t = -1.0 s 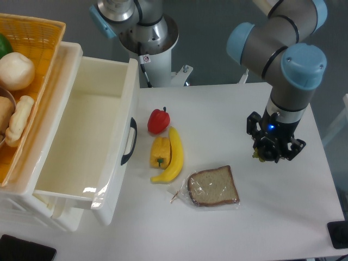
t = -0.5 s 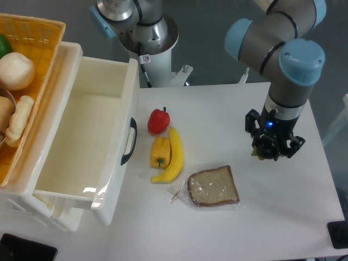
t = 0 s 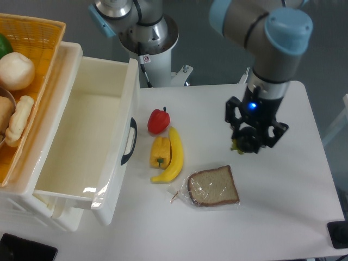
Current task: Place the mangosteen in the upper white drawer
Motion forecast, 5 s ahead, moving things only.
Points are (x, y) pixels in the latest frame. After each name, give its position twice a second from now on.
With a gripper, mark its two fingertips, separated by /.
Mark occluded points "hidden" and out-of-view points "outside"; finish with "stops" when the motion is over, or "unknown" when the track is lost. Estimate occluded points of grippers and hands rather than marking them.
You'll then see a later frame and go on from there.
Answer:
dark round mangosteen: (247, 141) (187, 129) (134, 125) (96, 125) (82, 129) (85, 131) (94, 139) (92, 135) stops
gripper: (246, 145)/(246, 145) (185, 134)/(185, 134) (127, 124)/(127, 124) (89, 126)/(89, 126) (78, 131)/(78, 131) (85, 139)/(78, 124) (88, 143)/(75, 114) (107, 144)/(90, 116) (178, 135)/(148, 115) (244, 152)/(212, 137) (268, 164)/(242, 144)

